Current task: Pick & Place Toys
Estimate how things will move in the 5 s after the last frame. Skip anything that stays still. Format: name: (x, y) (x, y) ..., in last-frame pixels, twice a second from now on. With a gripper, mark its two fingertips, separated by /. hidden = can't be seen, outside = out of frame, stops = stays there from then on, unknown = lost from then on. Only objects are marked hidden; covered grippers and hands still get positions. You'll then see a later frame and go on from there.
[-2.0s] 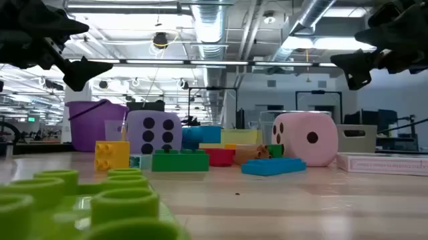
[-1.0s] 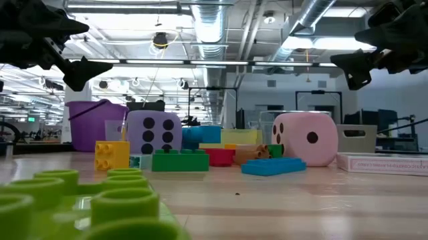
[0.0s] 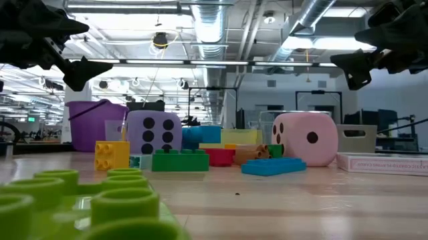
robot's left gripper: (112, 68)/(89, 32) (112, 68)/(89, 32) (112, 68)/(89, 32) (112, 68)/(89, 32) (112, 68)/(89, 32) (112, 68)/(89, 32) (112, 67)/(89, 32) (112, 22)/outside (108, 6)/outside (112, 18)/outside (119, 45)/(115, 12)
robot's right gripper: (353, 40)/(331, 61) (353, 40)/(331, 61) (353, 40)/(331, 61) (353, 40)/(331, 61) (353, 40)/(331, 61) (353, 40)/(331, 61) (353, 39)/(330, 60) (343, 11)/(324, 34) (338, 36)/(322, 55) (331, 35)/(317, 52) (331, 34)/(317, 51)

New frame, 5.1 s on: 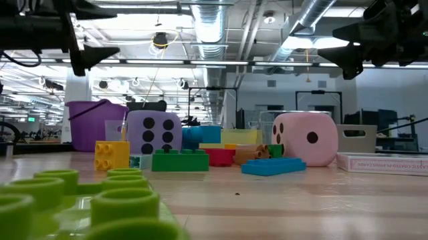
purple foam die: (154, 135) (154, 135) (154, 135) (154, 135) (154, 135) (154, 135) (154, 135) (148, 135) (137, 135) stops
robot's left gripper: (122, 51)/(120, 20) (131, 73)/(132, 44) (149, 82)/(153, 72) (177, 79)/(173, 83) (200, 97)/(182, 107) (209, 106)/(188, 115) (210, 106)/(188, 114) (210, 121)/(186, 130) (202, 128)/(178, 136) (201, 128)/(181, 137) (195, 136)/(178, 143)

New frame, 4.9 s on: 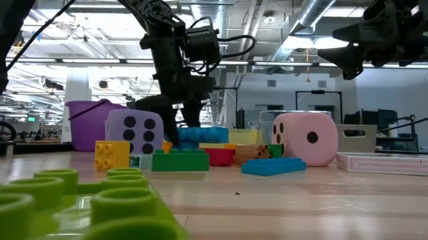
long blue toy brick: (197, 135) (197, 129) (200, 79) (158, 75) (138, 99) hidden hidden hidden hidden hidden hidden
robot's left gripper: (195, 136)/(178, 144) (196, 130)/(181, 136) (194, 84)/(188, 88) (148, 82)/(157, 82) (130, 104)/(145, 101) (129, 110)/(147, 107) (165, 100)/(174, 83) (199, 80)/(198, 70) (181, 85)/(164, 76) (180, 99)/(172, 87) (179, 131)/(173, 123)
robot's right gripper: (331, 36)/(317, 52) (331, 36)/(317, 52) (331, 36)/(317, 52) (330, 29)/(317, 48) (328, 25)/(316, 45) (328, 26)/(316, 45) (329, 27)/(316, 46) (329, 29)/(316, 48) stops

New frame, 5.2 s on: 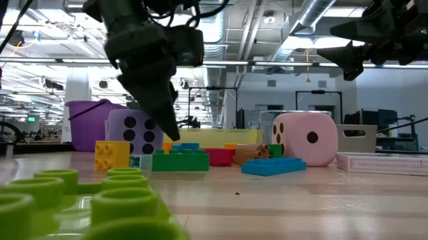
dark green toy brick: (180, 161) (180, 161) (180, 161) (180, 160) (180, 160) (179, 159) (188, 136) (201, 92) (214, 30) (215, 16) (213, 15)
purple foam die: (135, 135) (135, 135) (135, 135) (132, 136) (125, 136) (118, 137) stops
yellow square toy brick: (112, 155) (112, 155) (112, 155) (107, 155) (98, 155) (89, 155) stops
pale blue toy brick: (140, 161) (140, 161) (140, 161) (136, 161) (129, 159) (121, 158) stops
robot's left gripper: (176, 141)/(174, 137) (172, 148)/(168, 148) (173, 152)/(167, 157) (151, 146)/(146, 157) (185, 125)/(174, 125) (188, 157)/(171, 162) (171, 166)/(162, 170) (200, 96)/(196, 92) (216, 28)/(213, 10) (218, 24)/(215, 6) (212, 27)/(209, 8)
robot's right gripper: (329, 33)/(316, 51) (328, 34)/(316, 52) (328, 35)/(316, 53) (328, 35)/(316, 53) (328, 35)/(316, 53) (328, 35)/(316, 53) (328, 35)/(316, 53) (331, 29)/(317, 48) outside/(307, 1) outside/(248, 1) (232, 4)/(227, 5)

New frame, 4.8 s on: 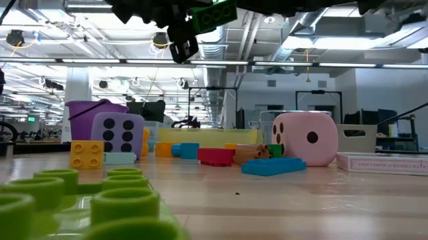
dark green toy brick: (214, 15) (213, 15) (211, 22) (214, 22) (221, 9) (224, 9) (226, 16) (226, 23) stops
robot's left gripper: (213, 26)/(210, 7) (215, 26)/(213, 7) (214, 34)/(212, 16) (210, 36)/(209, 18) (222, 17)/outside (226, 23)/(224, 6) (227, 32)/(227, 17) (226, 33)/(226, 19) (225, 33)/(225, 18) (226, 29)/(225, 13) (226, 27)/(225, 11)
robot's right gripper: (235, 4)/(230, 6) (234, 4)/(229, 5) (235, 8)/(229, 8) (235, 8)/(229, 8) (234, 7)/(229, 7) (233, 3)/(228, 4) outside/(228, 0) (230, 10)/(228, 11) (232, 17)/(229, 17) (234, 22)/(229, 22) (230, 23)/(229, 22)

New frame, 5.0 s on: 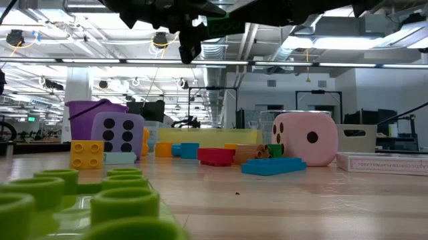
dark green toy brick: (226, 24) (226, 25) (258, 52) (290, 79) (318, 94) hidden hidden hidden hidden hidden hidden
robot's left gripper: (226, 27)/(225, 11) (226, 30)/(225, 9) (219, 53)/(220, 37) (207, 71)/(212, 65) (201, 78)/(206, 75) (198, 83)/(204, 80) (224, 53)/(224, 40) outside (216, 26)/(220, 13) (211, 99)/(212, 99) (209, 112)/(200, 116)
robot's right gripper: (230, 23)/(229, 22) (230, 28)/(230, 27) (241, 52)/(244, 51) (271, 86)/(277, 86) (314, 88)/(321, 87) (319, 92)/(337, 90) (299, 78)/(312, 78) (301, 75)/(310, 81) (316, 64)/(317, 75) (298, 81)/(303, 82) (279, 68)/(282, 70)

